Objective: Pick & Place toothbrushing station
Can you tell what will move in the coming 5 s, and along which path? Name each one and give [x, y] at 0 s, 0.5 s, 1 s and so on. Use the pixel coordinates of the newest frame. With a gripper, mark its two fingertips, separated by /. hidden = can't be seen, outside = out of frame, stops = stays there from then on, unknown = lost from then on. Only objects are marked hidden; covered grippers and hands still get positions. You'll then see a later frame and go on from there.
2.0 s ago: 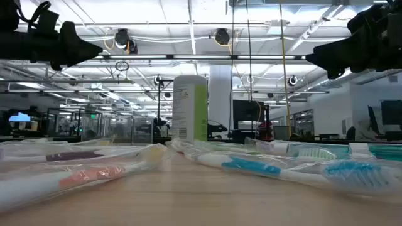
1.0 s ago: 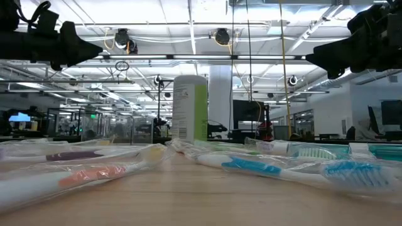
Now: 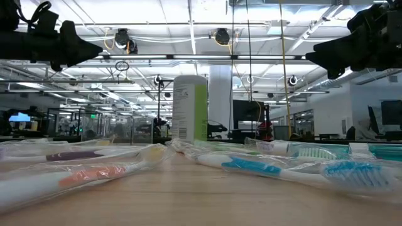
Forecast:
robot's left gripper: [98, 54]/[103, 50] [103, 71]/[106, 68] [84, 93]/[88, 91] [41, 117]/[52, 120] [43, 130]/[54, 133] [15, 142]/[29, 148] [25, 147]/[36, 153] [31, 145]/[38, 151] [19, 134]/[28, 141] [2, 144]/[18, 150] [42, 148]/[43, 148]
robot's right gripper: [314, 49]/[306, 56] [310, 55]/[304, 59] [309, 78]/[304, 82] [308, 75]/[302, 76] [307, 71]/[301, 69] stops

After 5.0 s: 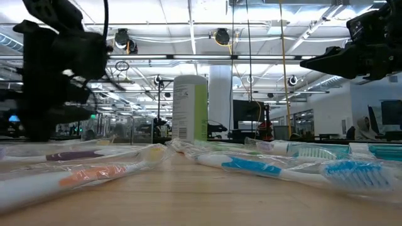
wrapped white toothbrush: [38, 141] [80, 80] [90, 78] [91, 102] [103, 116] [109, 118] [113, 117] stops
robot's left gripper: [42, 148]/[43, 148] [102, 76]/[104, 76] [95, 58]/[95, 58] [100, 82]/[101, 82] [113, 106]/[116, 106] [118, 110]/[123, 111] [105, 92]/[115, 94] [98, 96]/[105, 89] outside outside outside
robot's right gripper: [307, 70]/[301, 69] [307, 70]/[301, 69] [307, 69]/[301, 70] [306, 71]/[300, 69] [306, 70]/[301, 69] [306, 69]/[301, 72] [306, 69]/[301, 72] [305, 63]/[300, 69] stops

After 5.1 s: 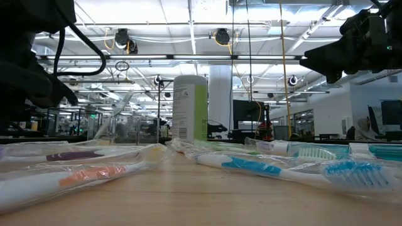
small teal mouthwash bottle: hidden hidden hidden hidden [120, 76] [126, 96] [126, 121] [126, 129] stops
robot's left gripper: outside outside outside [29, 113]/[35, 107] [124, 51]/[129, 51] [127, 82]/[133, 83] [128, 110]/[133, 111] [129, 116]/[134, 117] [128, 112]/[136, 113] [131, 97]/[143, 97] [132, 81]/[139, 78]
robot's right gripper: [305, 60]/[300, 67] [305, 61]/[300, 66] [305, 61]/[300, 67] [305, 61]/[300, 66] [304, 60]/[300, 67] [304, 60]/[300, 67] [304, 60]/[300, 67] [304, 60]/[300, 67] [304, 60]/[300, 68] [304, 60]/[300, 67] [297, 49]/[293, 58]

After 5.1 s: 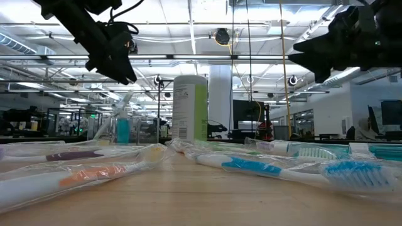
wrapped green toothbrush: [221, 148] [221, 148] [221, 148] [221, 148] [221, 148] [176, 105] [164, 94] [154, 81] [149, 75] [149, 85] [147, 93]
robot's left gripper: [129, 83]/[136, 80] [130, 84]/[137, 81] [132, 85]/[137, 79] [133, 84]/[138, 78] [133, 84]/[139, 78] [137, 80]/[143, 73] [137, 56]/[143, 46] [124, 29]/[128, 18] [125, 26]/[128, 16] [128, 14]/[130, 5] [126, 22]/[128, 14]
robot's right gripper: [292, 54]/[288, 62] [222, 75]/[223, 83] [177, 127]/[186, 129] [203, 141]/[211, 139] [217, 152]/[220, 150] [161, 102]/[161, 102] [154, 70]/[154, 70] [142, 57]/[142, 57] [151, 53]/[151, 53] [145, 65]/[145, 65] [144, 73]/[144, 73]

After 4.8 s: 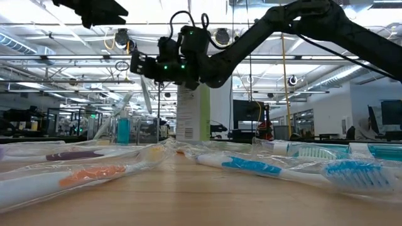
wrapped green toothbrush: [145, 88] [149, 100] [150, 111] [153, 116] [149, 117] [142, 117] stops
wrapped pale pink toothbrush: [80, 144] [80, 144] [80, 144] [80, 144] [80, 144] [80, 144] [80, 144] [83, 140] [93, 114] [104, 89] [110, 81]
robot's left gripper: [126, 22]/[128, 14] [125, 24]/[128, 17] [124, 28]/[127, 20] [122, 32]/[125, 24] [107, 53]/[107, 41] [66, 110]/[68, 103] [82, 140]/[88, 139] [83, 152]/[87, 152] [123, 94]/[123, 94] [109, 47]/[110, 47] [109, 67]/[109, 67]
robot's right gripper: [144, 69]/[144, 69] [142, 84]/[142, 84] [148, 86]/[148, 86] [149, 98]/[155, 94] [178, 91]/[184, 84] [225, 78]/[232, 73] [234, 50]/[242, 51] [246, 41]/[254, 46] stops

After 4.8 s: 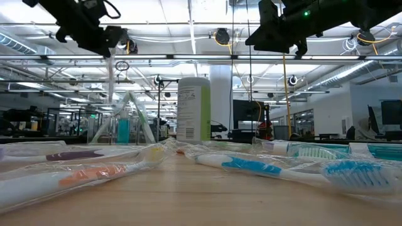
wrapped pale pink toothbrush: [111, 73] [110, 91] [110, 109] [109, 116] stops
wrapped blue toothbrush: [301, 145] [301, 145] [301, 145] [301, 145] [301, 145] [301, 145] [301, 145] [301, 145] [276, 126] [246, 64] [218, 43]
robot's left gripper: [109, 55]/[110, 55] [108, 80]/[108, 80] [107, 89]/[108, 89] [108, 92]/[109, 93] [110, 94]/[111, 95] [115, 91]/[119, 92] [119, 89]/[124, 90] [119, 89]/[124, 90] [122, 89]/[127, 90] [163, 61]/[165, 57] [198, 34]/[198, 28]
robot's right gripper: [246, 41]/[253, 45] [246, 41]/[253, 45] [246, 41]/[253, 45] [246, 41]/[253, 45] [247, 45]/[254, 45] [257, 84]/[265, 81] [279, 124]/[289, 122] [286, 142]/[293, 142] [270, 129]/[270, 129] [240, 36]/[240, 36] [213, 26]/[213, 26]

